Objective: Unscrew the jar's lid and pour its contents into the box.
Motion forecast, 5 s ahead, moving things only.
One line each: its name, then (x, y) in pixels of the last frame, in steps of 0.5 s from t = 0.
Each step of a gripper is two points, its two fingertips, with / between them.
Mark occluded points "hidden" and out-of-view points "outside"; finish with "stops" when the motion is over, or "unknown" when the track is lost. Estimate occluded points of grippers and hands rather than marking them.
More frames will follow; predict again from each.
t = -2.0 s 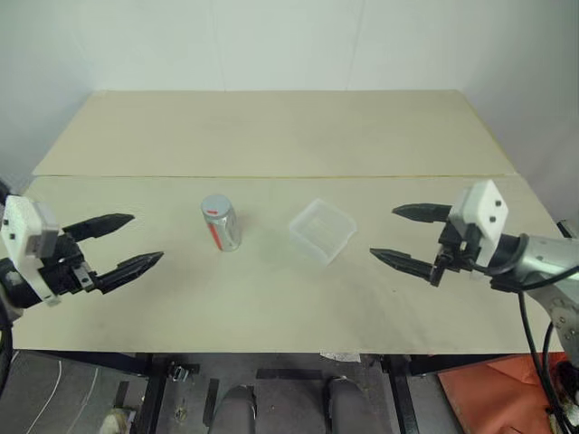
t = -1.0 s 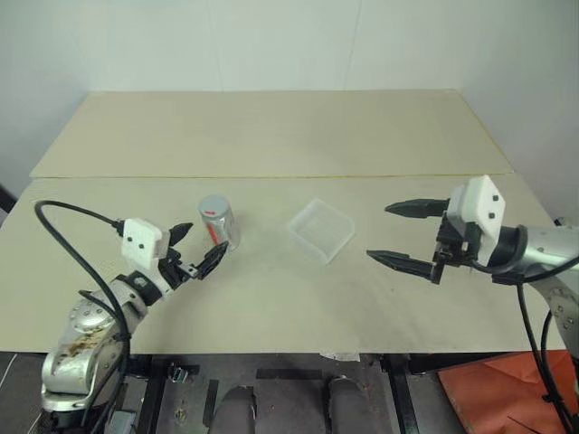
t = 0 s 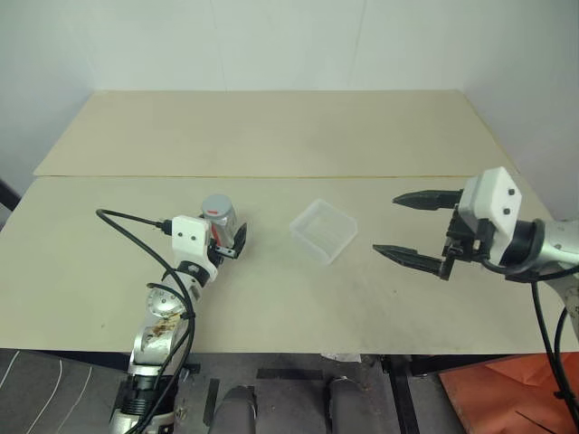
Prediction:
silver jar with red stripe: (222, 226) (228, 223) (261, 200) (289, 203) (291, 203) (285, 226) (281, 228) (277, 217) (276, 211) (255, 205) (258, 207)
grey lid with red arrow: (215, 206) (223, 204) (257, 175) (288, 176) (291, 176) (285, 201) (280, 204) (276, 194) (274, 187) (252, 181) (254, 183)
left gripper: (205, 213)/(246, 222) (215, 209)/(241, 213) (266, 185)/(279, 203) (299, 188)/(305, 212) (302, 188)/(307, 212) (296, 210)/(299, 240) (292, 212)/(295, 243) (288, 202)/(291, 230) (287, 196)/(289, 222) (267, 190)/(271, 215) (271, 192)/(275, 216)
right gripper: (393, 200)/(372, 246) (393, 200)/(372, 246) (359, 154)/(336, 201) (304, 146)/(280, 186) (287, 156)/(268, 188) (266, 184)/(262, 222) (261, 185)/(259, 226) (264, 168)/(251, 212) (268, 159)/(246, 202) (275, 157)/(256, 200) (302, 146)/(283, 193)

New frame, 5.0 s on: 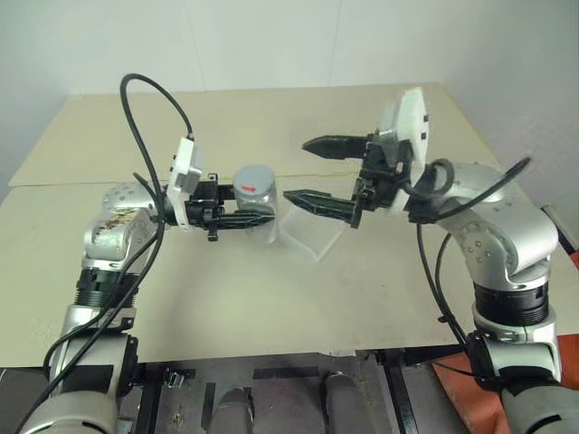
silver jar with red stripe: (258, 207) (271, 209) (269, 209) (265, 208) (267, 207) (276, 204) (273, 202) (265, 198) (267, 201) (272, 203) (272, 205)
grey lid with red arrow: (254, 183) (270, 185) (267, 184) (263, 183) (264, 181) (274, 178) (271, 176) (261, 173) (264, 176) (271, 179) (271, 181)
left gripper: (271, 192)/(275, 216) (285, 196)/(288, 222) (281, 195)/(285, 221) (278, 194)/(282, 218) (280, 193)/(284, 216) (288, 190)/(292, 214) (285, 189)/(289, 213) (277, 184)/(282, 208) (279, 187)/(283, 212) (284, 191)/(289, 215) (284, 193)/(288, 217)
right gripper: (302, 146)/(283, 193) (256, 153)/(235, 198) (258, 154)/(236, 198) (279, 143)/(256, 187) (297, 126)/(271, 169) (269, 139)/(246, 182) (270, 149)/(248, 189) (302, 141)/(280, 182) (312, 152)/(291, 194) (274, 148)/(252, 194) (268, 152)/(246, 193)

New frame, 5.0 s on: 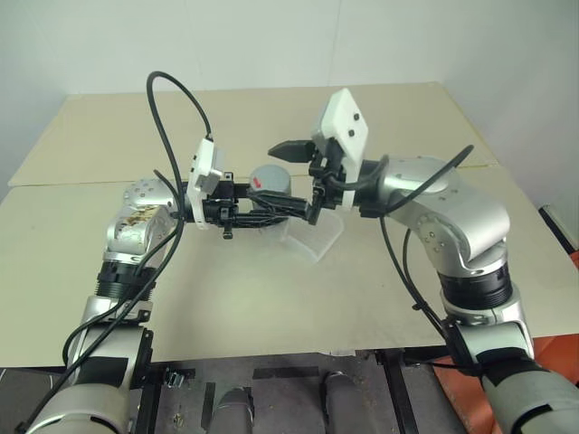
silver jar with red stripe: (272, 205) (272, 205) (253, 193) (261, 178) (288, 163) (331, 171) (329, 156) (253, 152) (237, 199) (240, 208) (240, 208)
grey lid with red arrow: (271, 181) (271, 181) (372, 175) (393, 241) stops
left gripper: (284, 193)/(288, 217) (284, 193)/(288, 217) (261, 180)/(270, 202) (265, 166)/(278, 184) (288, 154)/(298, 145) (345, 178)/(348, 174) (343, 163)/(347, 156) (246, 147)/(267, 158) (230, 186)/(252, 194) (223, 203)/(257, 219) (175, 203)/(198, 238)
right gripper: (268, 152)/(246, 193) (262, 161)/(247, 192) (369, 161)/(347, 176) (389, 227)/(369, 237) (378, 197)/(351, 221) (374, 202)/(350, 231) (371, 198)/(347, 229) (373, 188)/(347, 220) (370, 192)/(346, 222) (366, 201)/(344, 233) (383, 210)/(361, 241)

